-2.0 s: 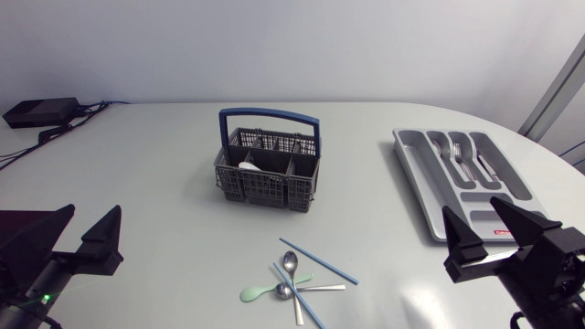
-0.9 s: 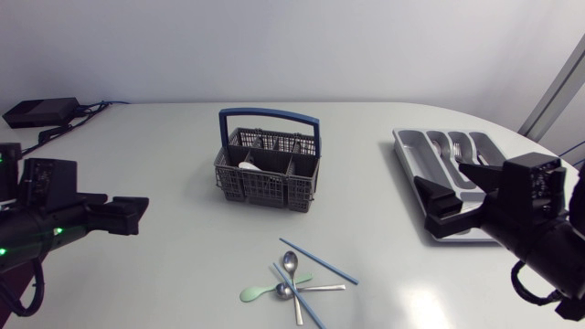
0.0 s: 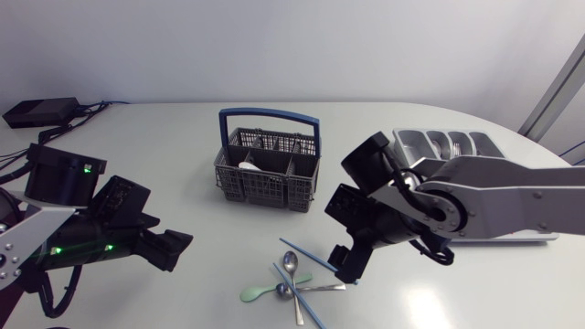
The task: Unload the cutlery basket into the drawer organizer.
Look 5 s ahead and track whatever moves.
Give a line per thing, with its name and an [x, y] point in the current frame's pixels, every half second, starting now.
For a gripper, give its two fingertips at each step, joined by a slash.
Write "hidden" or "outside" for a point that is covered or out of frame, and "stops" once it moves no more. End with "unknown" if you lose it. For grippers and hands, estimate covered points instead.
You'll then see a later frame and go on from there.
blue chopstick: [319, 261] [319, 261] [319, 261] [361, 229] [403, 197] [428, 180] [428, 186] [427, 192] stops
robot's left gripper: [159, 220]/[194, 240] [180, 243]/[205, 275] [199, 265]/[207, 314] [203, 288]/outside [203, 283]/outside [203, 280]/outside [210, 265]/[217, 312] [212, 264]/[220, 310] stops
robot's right gripper: [333, 260]/[352, 226] [330, 273]/[335, 257] [334, 277]/[337, 266] [336, 276]/[337, 274] [387, 225]/[388, 223] [446, 186]/[448, 186] [429, 197]/[439, 198] [371, 238]/[385, 225] [329, 311]/[340, 287] [317, 326]/[326, 306] [314, 327]/[321, 310]

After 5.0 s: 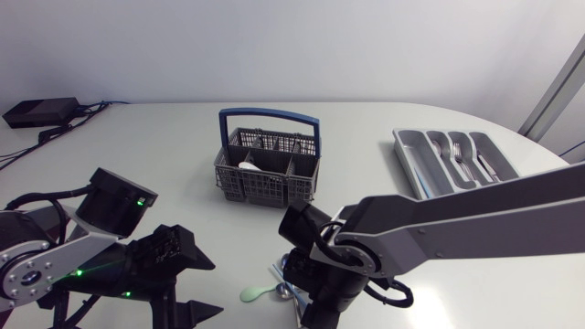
blue chopstick: [299, 297] [350, 260] [402, 223] [441, 187] [435, 188] [433, 193] hidden hidden hidden [432, 194] [432, 194]
robot's left gripper: [215, 267]/[222, 314] [216, 267]/[223, 314] [218, 264]/[226, 311] [219, 264]/[227, 309] [219, 264]/[227, 310] [219, 266]/[227, 311] [220, 267]/[228, 313] [227, 269]/[234, 314] stops
robot's right gripper: [314, 327]/[321, 310] [316, 312]/[318, 307] [370, 253]/[371, 252] [438, 197]/[440, 197] [428, 196]/[438, 196] [371, 226]/[389, 210] [321, 287]/[348, 264] [301, 303]/[325, 286] [291, 310]/[308, 297] [304, 304]/[312, 298] [313, 299]/[318, 293]

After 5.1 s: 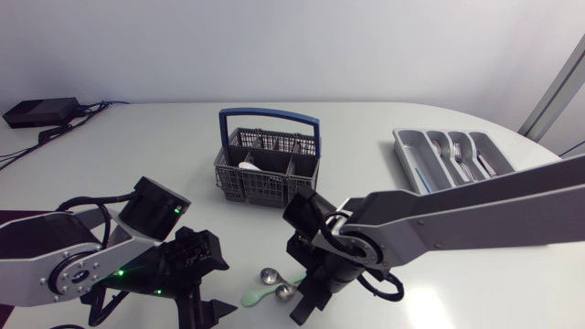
oval metal spoon: [297, 289] [294, 282] [300, 286] [339, 290] [417, 260] [476, 234] [514, 219] [509, 225] [506, 228] [505, 228] hidden
round metal spoon: [305, 280] [304, 275] [308, 276] [318, 288] stops
mint green plastic spoon: [275, 288] [273, 285] [277, 291] [298, 304] stops
robot's left gripper: [229, 267]/[237, 312] [229, 267]/[237, 312] [229, 268]/[237, 312] [229, 268]/[237, 312] [230, 268]/[238, 313] [231, 269]/[239, 314] [233, 271]/[241, 317] [244, 280]/outside [242, 284]/outside [241, 286]/outside [240, 282]/outside
robot's right gripper: [312, 298]/[316, 292] [303, 291]/[307, 284] [309, 291]/[309, 290] [355, 303]/[355, 301] [431, 270]/[431, 269] [501, 234]/[500, 233] [524, 224]/[524, 223] [518, 234]/[516, 228] [502, 231]/[494, 203] [403, 281]/[383, 249] [358, 314]/[338, 292]

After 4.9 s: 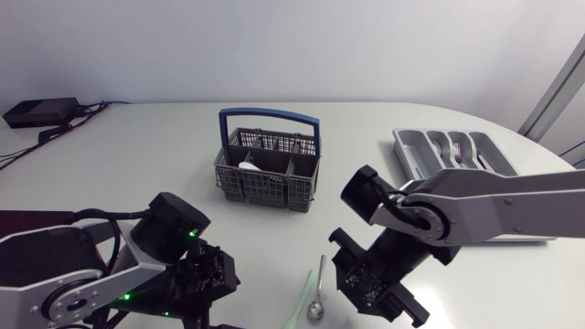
round metal spoon: [319, 289] [321, 289] [336, 291] [390, 268] [461, 232] [490, 228] [502, 227] [502, 227] hidden [502, 227] [502, 227]
robot's left gripper: [240, 283]/outside [240, 278]/[246, 327] [240, 276]/[246, 325] [240, 276]/[246, 325] [241, 277]/[247, 326] [241, 279]/[247, 327] [235, 274]/[244, 322] [230, 270]/[241, 316] [226, 266]/[238, 310] stops
robot's right gripper: [361, 314]/[340, 291] [335, 302]/[320, 286] [343, 310]/[338, 306] [381, 278]/[381, 277] [476, 226]/[476, 225] [498, 221]/[497, 220] [484, 238]/[472, 218] [369, 283]/[350, 260] outside/[307, 311] [307, 323]/[295, 310] [300, 306]/[300, 305]

